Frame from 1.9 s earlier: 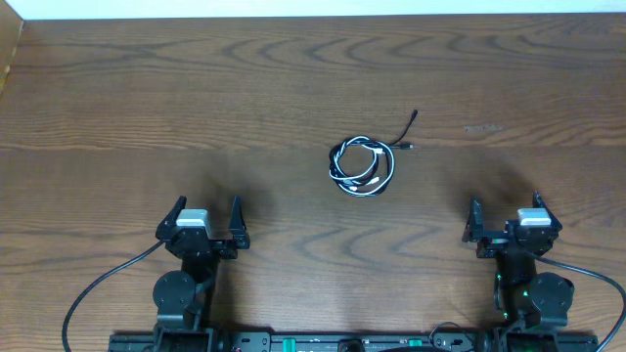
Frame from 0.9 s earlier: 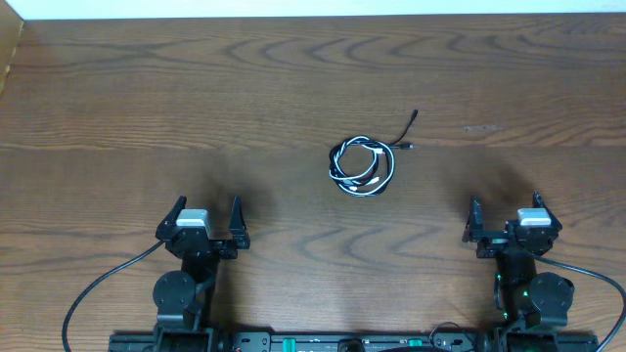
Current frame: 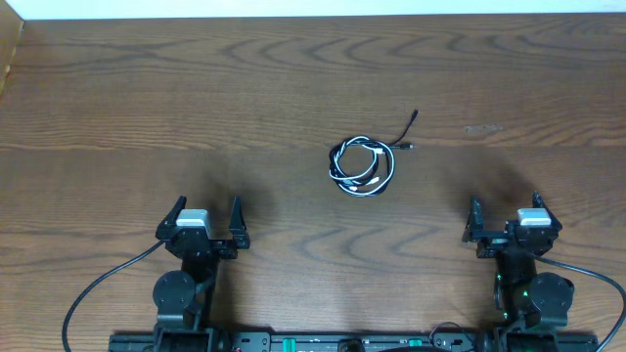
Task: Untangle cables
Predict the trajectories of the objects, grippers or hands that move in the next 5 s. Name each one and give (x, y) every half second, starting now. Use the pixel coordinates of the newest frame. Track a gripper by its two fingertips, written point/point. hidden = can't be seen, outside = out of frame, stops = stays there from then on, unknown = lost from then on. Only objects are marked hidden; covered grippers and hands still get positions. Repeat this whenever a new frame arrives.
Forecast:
black cable: (367, 160) (367, 160) (367, 160) (367, 160) (367, 160) (367, 160) (367, 160) (367, 160) (361, 156) (342, 144) (353, 127)
white cable: (362, 166) (362, 166) (362, 166) (362, 166) (362, 166) (362, 166) (362, 166) (362, 166) (355, 163) (342, 151) (352, 131)
robot's left gripper: (187, 198)/(238, 200) (187, 198)/(238, 200) (187, 198)/(238, 200) (189, 199)/(239, 201) (185, 155)/(241, 160) (242, 110)/(291, 116) (300, 125)/(327, 124) (319, 150)/(341, 150) (326, 160)/(332, 160) (338, 130)/(340, 130) (343, 106)/(345, 105)
robot's right gripper: (473, 196)/(529, 194) (473, 196)/(529, 194) (473, 196)/(529, 194) (470, 194)/(525, 191) (470, 175)/(526, 168) (456, 126)/(507, 118) (451, 131)/(486, 128) (456, 138)/(489, 137) (456, 144)/(490, 143) (443, 137)/(472, 138) (371, 137)/(392, 132)

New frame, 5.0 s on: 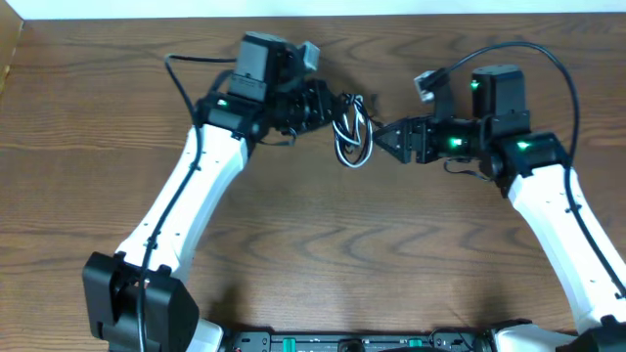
black cable: (353, 127) (344, 117) (335, 108) (312, 117) (327, 148) (339, 174) (340, 172) (340, 171) (340, 162) (340, 141) (361, 133)
white cable: (352, 131) (344, 123) (336, 114) (312, 123) (330, 146) (330, 172) (329, 169) (328, 168) (330, 160) (334, 141) (361, 136)
robot's left gripper: (343, 106)/(345, 105) (343, 86)/(344, 85) (348, 58)/(348, 57) (318, 54)/(318, 52) (331, 111)/(332, 110) (323, 153)/(343, 146) (284, 154)/(312, 149) (296, 170)/(315, 168) (306, 164)/(307, 164) (317, 118)/(318, 118) (330, 127)/(331, 127)
robot's right gripper: (371, 137)/(392, 132) (348, 142)/(360, 119) (347, 137)/(347, 137) (381, 155)/(381, 155) (402, 154)/(402, 154) (408, 154)/(421, 156) (430, 145)/(450, 150) (429, 145)/(452, 150) (420, 138)/(441, 141) (374, 117)/(387, 114) (359, 134)/(362, 134)

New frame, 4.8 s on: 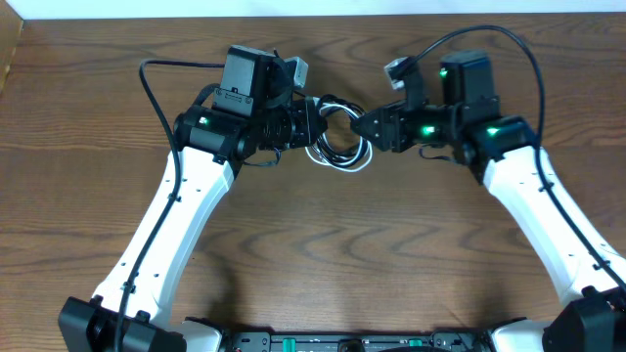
black cable: (339, 131) (403, 137) (467, 142) (453, 150) (449, 153) (449, 153) (443, 151) (420, 143) (401, 140) (389, 141) (377, 144)
white cable: (339, 136) (403, 137) (466, 139) (454, 150) (451, 153) (451, 153) (445, 151) (423, 146) (403, 142) (388, 140) (377, 142)
robot's left gripper: (324, 124)/(326, 124) (337, 124)/(338, 124) (327, 119)/(329, 119) (323, 116)/(324, 115) (327, 85)/(328, 84) (298, 115)/(299, 114) (290, 117)/(294, 115) (290, 119)/(294, 117) (313, 116)/(327, 114) (333, 112)/(354, 107) (347, 135)/(365, 132)
robot's right gripper: (351, 126)/(365, 121) (409, 134)/(409, 134) (494, 140)/(494, 140) (465, 116)/(480, 124) (428, 115)/(446, 116) (427, 129)/(440, 132) (416, 141)/(427, 143) (408, 147)/(408, 147) (401, 85)/(401, 85) (467, 94)/(477, 99) (471, 104)/(483, 107)

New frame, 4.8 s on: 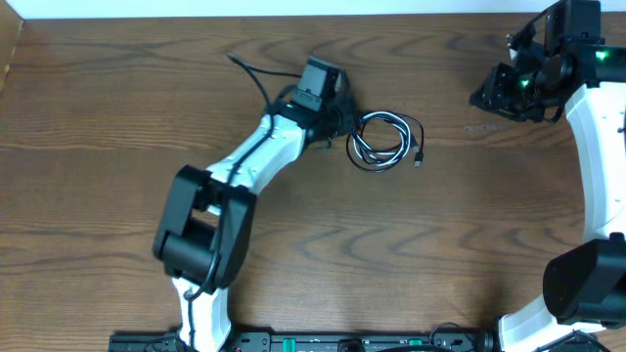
black cable: (382, 142) (371, 147) (360, 152) (349, 157) (346, 141) (380, 130) (383, 132) (365, 138) (364, 139) (381, 137) (383, 136)
white cable: (380, 139) (373, 145) (366, 152) (359, 158) (347, 142) (378, 129) (384, 130) (367, 136) (367, 137) (384, 135) (387, 134)
robot's left gripper: (342, 121)/(362, 116) (348, 136)/(361, 134) (364, 129)/(366, 129) (342, 129)/(343, 129) (336, 120)/(337, 119) (338, 101)/(339, 100) (319, 113)/(325, 111) (326, 124)/(344, 121) (321, 124)/(334, 123) (342, 123)/(344, 123) (353, 138)/(354, 139)
robot's right gripper: (471, 100)/(483, 104) (471, 107)/(483, 111) (450, 103)/(461, 105) (378, 126)/(394, 115) (353, 132)/(369, 119) (402, 131)/(402, 131) (403, 134)/(403, 134) (387, 138)/(387, 138) (385, 141)/(385, 141) (414, 128)/(414, 128) (414, 123)/(414, 123)

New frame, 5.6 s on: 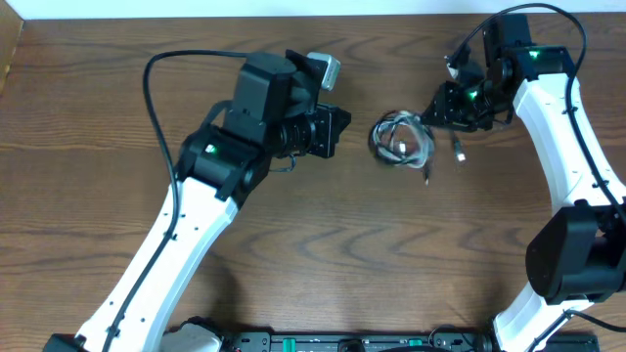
black cable: (407, 140) (425, 142) (425, 142) (424, 138) (434, 137) (419, 140) (416, 147) (416, 147) (416, 147) (403, 140) (370, 121)
white cable: (403, 139) (423, 141) (423, 141) (422, 137) (432, 139) (417, 136) (415, 143) (415, 144) (415, 144) (401, 139) (365, 124)
robot's left gripper: (348, 116)/(350, 117) (344, 116)/(346, 117) (338, 117)/(341, 117) (338, 119)/(340, 119) (333, 118)/(341, 118) (326, 123)/(347, 122) (328, 131)/(351, 127) (359, 136)/(382, 133) (374, 137)/(390, 135) (386, 149)/(388, 149) (383, 134)/(385, 134)
robot's right gripper: (422, 120)/(432, 122) (420, 105)/(433, 108) (403, 105)/(412, 111) (404, 104)/(409, 107) (401, 121)/(401, 121) (410, 110)/(410, 110) (405, 112)/(405, 112) (404, 113)/(404, 113) (405, 113)/(405, 113) (408, 112)/(408, 112) (434, 99)/(445, 106)

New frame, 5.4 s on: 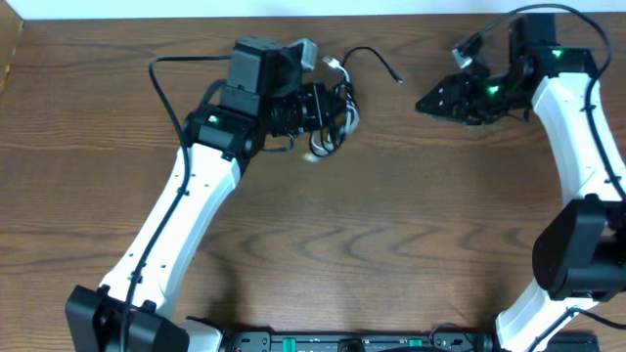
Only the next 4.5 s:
black cable: (344, 106) (352, 94) (355, 85) (354, 86) (352, 90) (380, 78) (389, 83) (384, 87) (372, 97) (360, 108)
white cable: (336, 112) (350, 102) (355, 94) (354, 99) (353, 106) (382, 93) (390, 98) (383, 101) (371, 103) (359, 106)
robot's left gripper: (342, 103)/(344, 103) (352, 81)/(354, 80) (354, 69)/(355, 68) (350, 66)/(351, 65) (347, 68)/(351, 61) (326, 93)/(349, 77) (368, 97)/(386, 79) (396, 102)/(396, 101) (383, 76)/(384, 75) (302, 70)/(303, 69)
robot's right gripper: (414, 108)/(427, 112) (363, 99)/(378, 101) (369, 95)/(382, 98) (348, 105)/(353, 92) (336, 96)/(336, 96) (380, 70)/(380, 70) (382, 73)/(382, 73) (384, 73)/(384, 73) (451, 104)/(451, 104) (429, 124)/(429, 124)

